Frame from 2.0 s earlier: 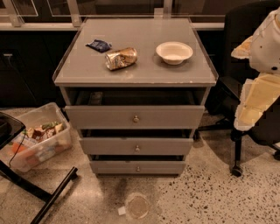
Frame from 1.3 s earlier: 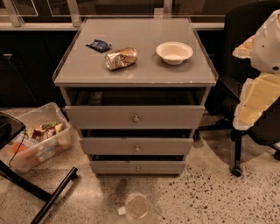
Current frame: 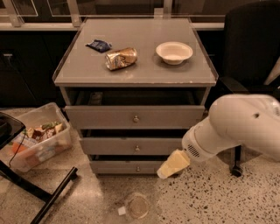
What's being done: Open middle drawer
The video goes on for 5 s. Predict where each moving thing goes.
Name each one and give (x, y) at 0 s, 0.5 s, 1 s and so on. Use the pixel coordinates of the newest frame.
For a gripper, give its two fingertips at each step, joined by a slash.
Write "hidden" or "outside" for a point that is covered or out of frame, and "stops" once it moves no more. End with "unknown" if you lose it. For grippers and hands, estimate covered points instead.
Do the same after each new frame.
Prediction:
robot gripper: (161, 176)/(160, 172) (159, 171)/(158, 167) (156, 166)/(154, 162) (152, 162)/(150, 158) (153, 157)/(152, 153) (156, 153)/(156, 149) (159, 149)/(159, 146) (157, 143)/(157, 140) (154, 140)/(155, 136) (153, 139)/(153, 135) (150, 137)/(151, 134)

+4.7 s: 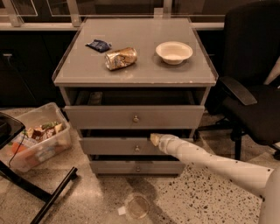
robot gripper: (152, 138)/(152, 135) (150, 137)/(150, 134) (148, 136)/(148, 133) (148, 137)/(148, 133) (150, 139)/(150, 136) (154, 145)/(154, 142) (157, 148)/(157, 145) (158, 147)/(158, 143) (154, 141)/(154, 138) (149, 137)/(149, 134) (145, 137)/(145, 134)

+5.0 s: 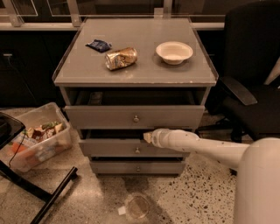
robot gripper: (145, 137)/(145, 134) (145, 139)/(145, 136) (144, 140)/(144, 137) (145, 140)/(145, 137) (147, 144)/(147, 142) (147, 146)/(147, 144) (151, 150)/(151, 147) (154, 152)/(154, 149) (155, 150)/(155, 147) (154, 145)/(154, 142) (152, 141)/(152, 138)

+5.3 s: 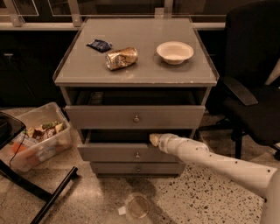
robot gripper: (151, 139)/(151, 136) (152, 140)/(152, 137) (152, 142)/(153, 139) (153, 144)/(153, 141) (153, 145)/(153, 142) (154, 146)/(154, 143) (154, 147)/(154, 144) (154, 148)/(154, 145) stops

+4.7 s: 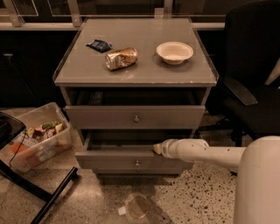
grey wooden drawer: (136, 151) (136, 151) (136, 153) (136, 154) (136, 155) (136, 155) (136, 157) (136, 158) (136, 160) (136, 162) (136, 164)
robot gripper: (154, 149)/(154, 146) (153, 150)/(153, 147) (155, 152)/(155, 149) (158, 155)/(158, 151) (160, 156)/(160, 153) (162, 158)/(162, 154) (164, 160)/(164, 156) (165, 163)/(165, 159) (165, 167)/(165, 164) (166, 172)/(166, 168) (166, 175)/(166, 172)

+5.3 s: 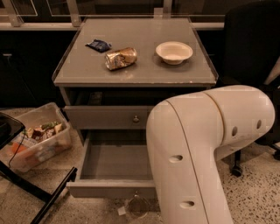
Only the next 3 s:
robot gripper: (167, 178)/(167, 174) (167, 176)/(167, 173) (167, 175)/(167, 172) (172, 170)/(172, 167) (185, 157)/(185, 154) (203, 147)/(202, 144) (229, 145)/(228, 141)

